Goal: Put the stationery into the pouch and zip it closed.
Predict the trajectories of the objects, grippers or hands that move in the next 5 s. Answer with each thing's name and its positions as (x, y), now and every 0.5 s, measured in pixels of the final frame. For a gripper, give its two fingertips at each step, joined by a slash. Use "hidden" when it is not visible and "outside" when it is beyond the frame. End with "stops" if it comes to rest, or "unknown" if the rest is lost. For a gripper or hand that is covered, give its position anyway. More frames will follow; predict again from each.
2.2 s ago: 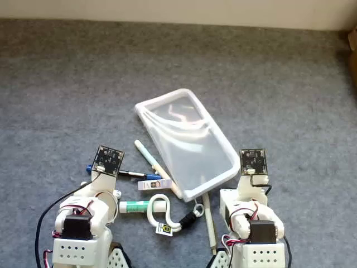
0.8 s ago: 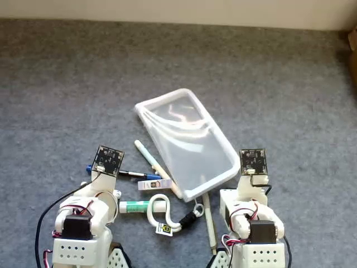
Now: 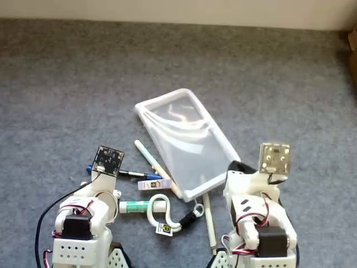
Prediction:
translucent zipper pouch: (187, 145) (187, 145) (187, 145) (187, 145) (187, 146) (185, 137) (179, 123) (175, 117) (173, 115) (171, 115) (167, 116)
left gripper: (100, 183)/(105, 184) (100, 183)/(105, 184) (100, 183)/(105, 184) (100, 183)/(105, 184) (100, 183)/(105, 184) (100, 168)/(108, 170) (99, 142)/(124, 145) (105, 134)/(142, 140) (116, 140)/(155, 149) (116, 140)/(148, 148) (116, 139)/(139, 146)
right gripper: (232, 162)/(237, 161) (201, 182)/(214, 180) (186, 208)/(203, 201) (186, 217)/(202, 209) (189, 218)/(199, 212) (185, 202)/(191, 198) (173, 168)/(179, 166) (164, 152)/(169, 150) (156, 150)/(161, 148) (153, 153)/(158, 150) (150, 156)/(156, 153)

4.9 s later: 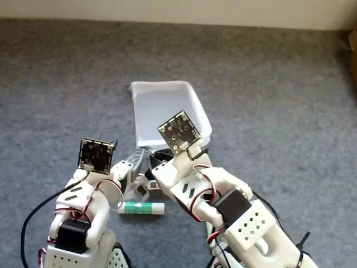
translucent zipper pouch: (170, 116) (153, 116) (148, 116) (146, 115) (146, 115) (146, 115) (151, 113) (166, 113) (177, 106) (176, 110) (177, 115)
green and white glue stick: (141, 208) (140, 216) stops
left gripper: (117, 140)/(143, 148) (112, 135)/(120, 136) (78, 144)/(94, 138) (36, 157)/(68, 143) (27, 160)/(61, 147) (27, 161)/(62, 148) (32, 158)/(68, 148) (66, 152)/(105, 147) (105, 156)/(143, 163) (110, 153)/(149, 161) (114, 152)/(151, 161)
right gripper: (150, 155)/(155, 152) (152, 161)/(161, 157) (136, 165)/(149, 160) (117, 168)/(134, 163) (109, 174)/(127, 166) (111, 174)/(120, 169) (119, 160)/(126, 156) (144, 147)/(152, 144) (157, 147)/(166, 143) (152, 156)/(162, 151) (155, 164)/(165, 159)

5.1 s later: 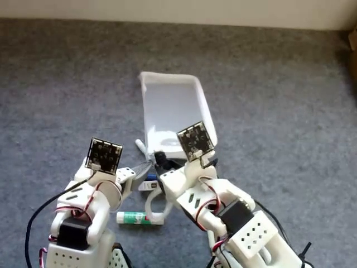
translucent zipper pouch: (177, 116) (176, 119) (177, 118) (175, 117) (174, 118) (173, 119) (172, 120) (167, 119) (157, 121) (155, 118) (155, 118)
left gripper: (115, 152)/(152, 161) (118, 148)/(147, 154) (113, 150)/(149, 157) (112, 153)/(150, 161) (112, 153)/(148, 160) (111, 151)/(145, 158) (111, 150)/(142, 155) (113, 147)/(135, 150) (116, 148)/(121, 149) stops
right gripper: (156, 165)/(165, 160) (155, 170)/(165, 165) (152, 168)/(163, 163) (150, 165)/(161, 160) (149, 168)/(160, 162) (149, 172)/(159, 166) (148, 175)/(158, 169) (149, 178)/(159, 172) (163, 175)/(173, 169) (183, 165)/(193, 160) (196, 160)/(206, 155)

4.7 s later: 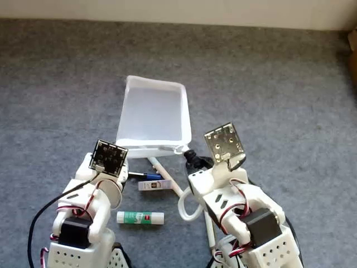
translucent zipper pouch: (155, 118) (155, 118) (157, 120) (154, 123) (151, 128) (143, 129) (135, 130) (135, 128) (132, 124) (127, 121) (127, 121)
left gripper: (116, 147)/(120, 149) (116, 147)/(120, 149) (120, 149)/(130, 151) (108, 150)/(133, 155) (97, 153)/(110, 156) (94, 149)/(104, 152) (90, 146)/(97, 147) (91, 133)/(97, 134) (88, 123)/(94, 123) (84, 122)/(89, 122) (84, 122)/(89, 122)
right gripper: (187, 164)/(197, 158) (202, 157)/(213, 152) (197, 157)/(208, 152) (182, 161)/(195, 155) (186, 158)/(198, 153) (195, 158)/(204, 154) (204, 159)/(210, 156) (207, 164)/(215, 162) (204, 177)/(217, 174) (197, 195)/(214, 191) (198, 207)/(214, 203)

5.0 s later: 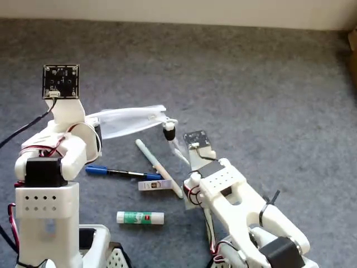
translucent zipper pouch: (127, 121) (127, 121) (127, 121) (127, 121) (126, 119) (127, 120) (127, 122) (125, 120) (120, 117) (108, 114) (102, 113)
beige pen: (208, 216) (205, 204) (201, 192) (180, 132) (154, 91) (134, 94) (120, 111) (114, 120) (107, 116) (96, 114) (91, 114)
left gripper: (84, 122)/(89, 122) (84, 122)/(89, 122) (84, 122)/(89, 122) (83, 122)/(89, 122) (82, 121)/(88, 121) (82, 121)/(88, 121) (82, 121)/(88, 121) (80, 120)/(85, 119) (73, 119)/(79, 118) (62, 119)/(68, 117) (57, 119)/(62, 117)
right gripper: (198, 207)/(214, 203) (197, 190)/(210, 187) (195, 173)/(205, 171) (171, 128)/(184, 125) (144, 93)/(161, 89) (126, 94)/(141, 90) (129, 123)/(150, 113) (147, 164)/(172, 150) (154, 178)/(177, 162) (150, 184)/(169, 168) (147, 195)/(163, 178)

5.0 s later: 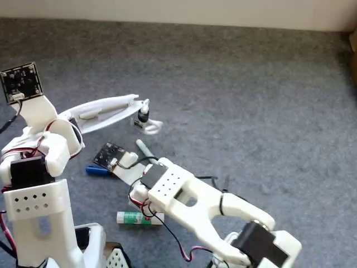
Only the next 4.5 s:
translucent zipper pouch: (102, 113) (102, 113) (102, 113) (103, 114) (112, 115) (114, 115) stops
beige pen: (91, 114) (91, 114) (91, 114) (92, 114) (98, 114) stops
small lilac box: hidden hidden hidden hidden (154, 156) (134, 129) (109, 110) (111, 104) (99, 117) (99, 116)
left gripper: (57, 119)/(62, 117) (57, 119)/(62, 117) (57, 119)/(63, 117) (59, 119)/(65, 118) (67, 119)/(73, 117) stops
right gripper: (147, 195)/(163, 178) (148, 194)/(161, 179) (150, 191)/(157, 180) (148, 185)/(157, 174) (145, 161)/(156, 151) (124, 129)/(138, 120) (100, 109)/(113, 100) (103, 104)/(121, 90) (113, 122)/(138, 100) (142, 164)/(167, 147)

